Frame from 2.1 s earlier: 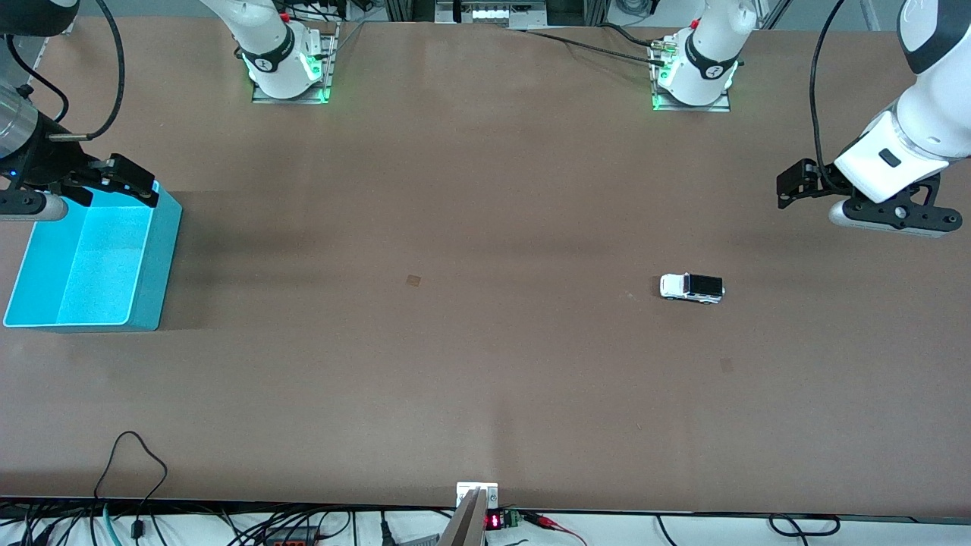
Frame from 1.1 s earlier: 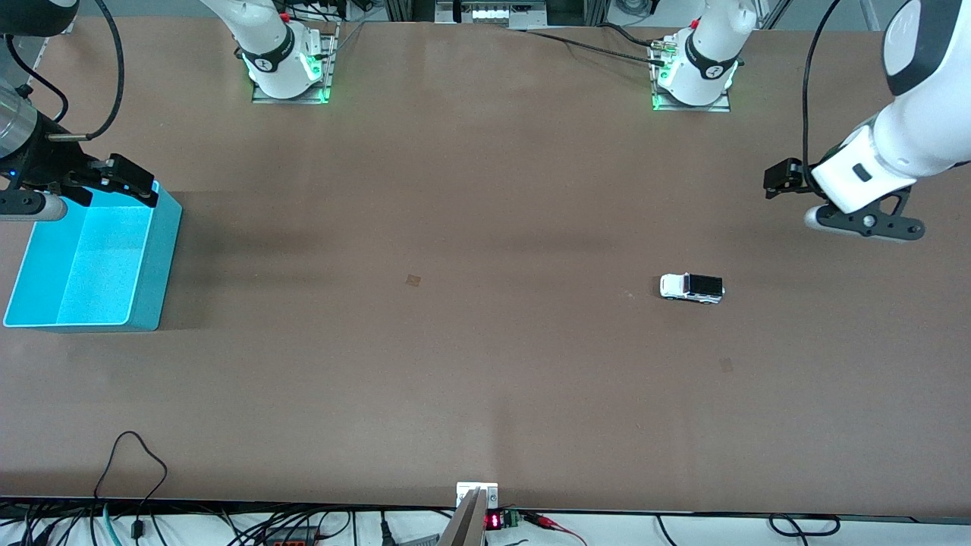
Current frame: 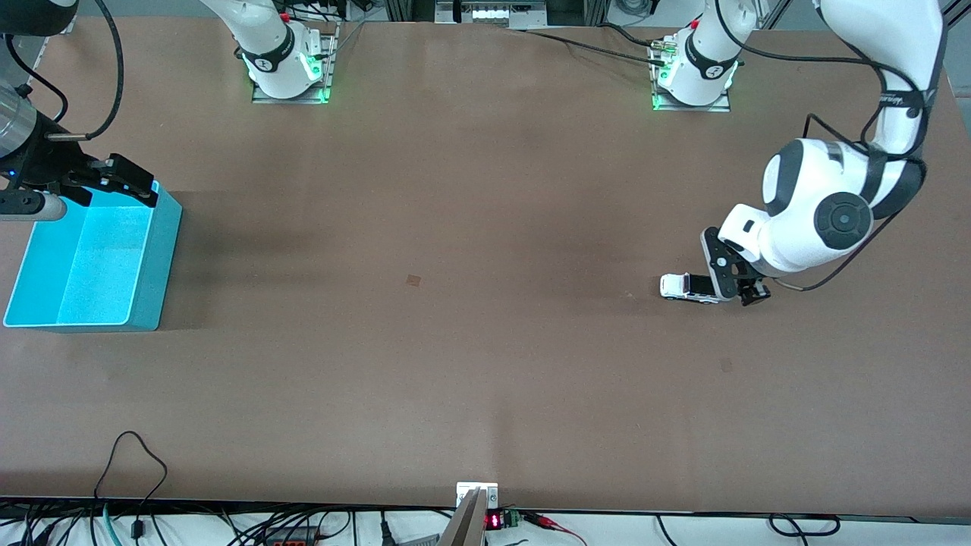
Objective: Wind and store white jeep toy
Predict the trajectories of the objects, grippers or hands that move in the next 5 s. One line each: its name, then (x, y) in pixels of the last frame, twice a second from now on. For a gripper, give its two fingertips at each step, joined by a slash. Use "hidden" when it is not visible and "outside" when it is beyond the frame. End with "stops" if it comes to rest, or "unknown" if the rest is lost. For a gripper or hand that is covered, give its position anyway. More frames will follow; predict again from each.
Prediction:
white jeep toy: (692, 288) (692, 288) (692, 288) (694, 288) (718, 286) (747, 283) (770, 283) (794, 282) (822, 281) (834, 281) (821, 280)
robot's left gripper: (722, 248)/(736, 289) (706, 264)/(711, 302) (699, 271)/(703, 298) (701, 276)/(704, 296) (710, 271)/(713, 292) (766, 269)/(769, 290) (780, 269)/(784, 290) (805, 268)/(810, 288) (834, 268)/(838, 288) (846, 268)/(850, 288) (835, 268)/(841, 303)

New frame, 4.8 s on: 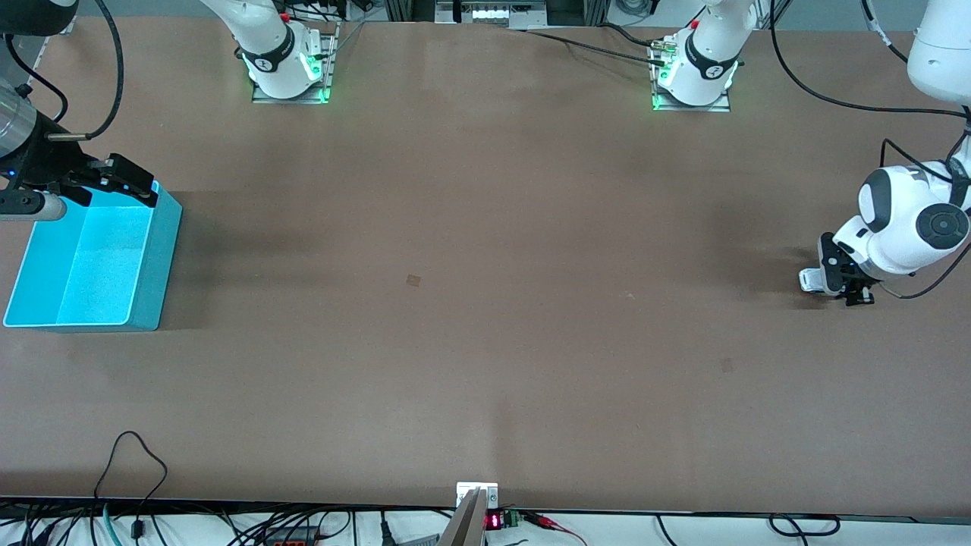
white jeep toy: (830, 281) (805, 279) (765, 279) (706, 277) (644, 275) (578, 273) (512, 272) (465, 271) (433, 270) stops
robot's left gripper: (837, 267)/(842, 295) (848, 264)/(855, 303) (857, 257)/(869, 300) (841, 250)/(866, 290) (827, 236)/(872, 265) (805, 237)/(864, 242) (818, 230)/(878, 229) (811, 214)/(869, 210) stops
robot's right gripper: (92, 201)/(152, 202) (92, 201)/(152, 202) (92, 201)/(152, 202) (92, 201)/(152, 202) (92, 201)/(152, 202) (92, 201)/(152, 202) (92, 201)/(152, 202) (92, 201)/(152, 202) (93, 201)/(153, 202) (148, 213)/(205, 206) (256, 229)/(305, 214)

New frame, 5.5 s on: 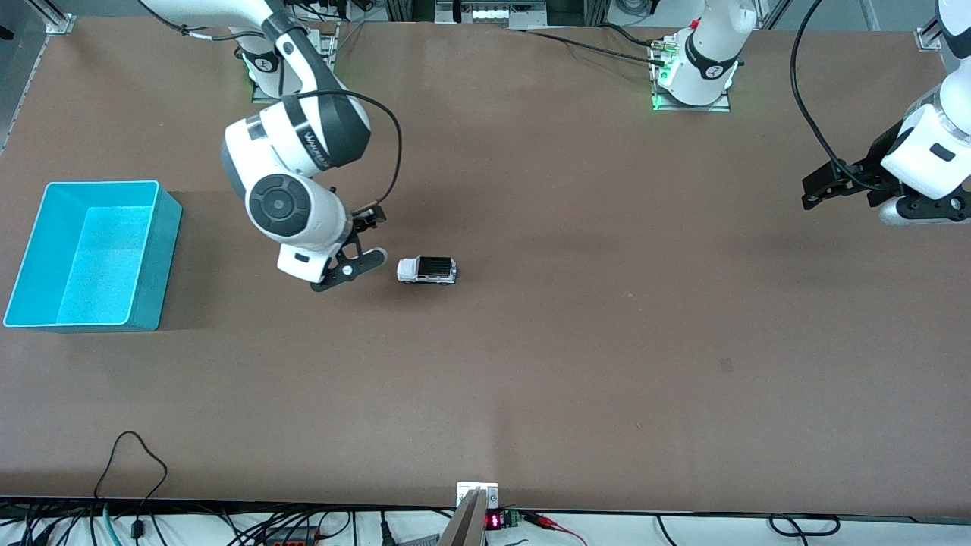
white jeep toy: (428, 270) (428, 270) (428, 270) (428, 270) (427, 270) (406, 266) (334, 271) (261, 273) (181, 266) (99, 251) (95, 245)
robot's right gripper: (327, 242)/(370, 224) (372, 264)/(405, 235) (425, 283)/(444, 248) (428, 290)/(441, 255) (429, 277)/(437, 256) (400, 282)/(411, 265) (326, 291)/(343, 275) (247, 288)/(269, 278) (160, 279)/(185, 274) (68, 258)/(94, 258) (73, 250)/(97, 250)

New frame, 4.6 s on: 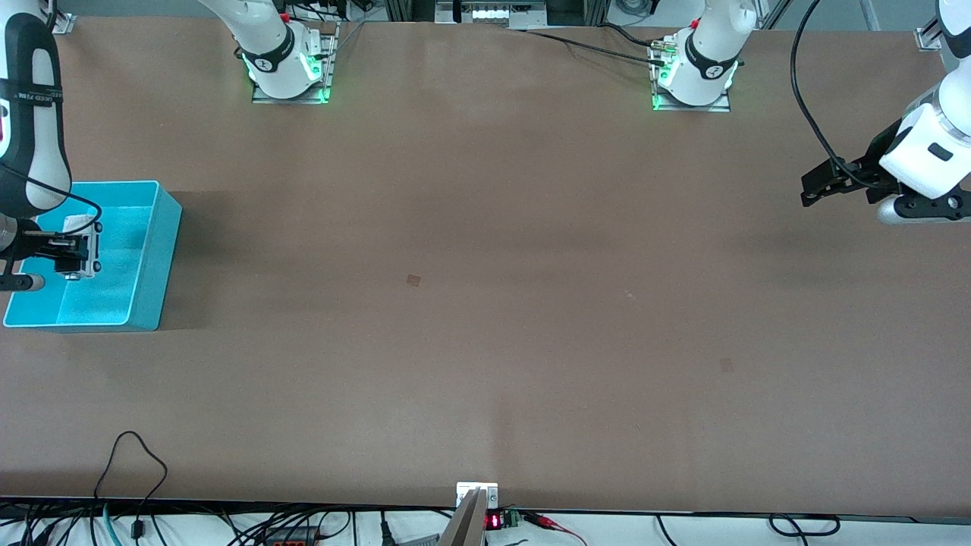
white jeep toy: (80, 247) (99, 244) (115, 246) stops
robot's right gripper: (59, 255)/(85, 254) (77, 250)/(101, 250) (97, 251)/(118, 251) (101, 252)/(123, 252) (75, 264)/(120, 262) (80, 272)/(129, 262) (95, 272)/(145, 260) (115, 259)/(167, 249) (106, 222)/(164, 214) (81, 201)/(142, 199) (80, 201)/(142, 199)

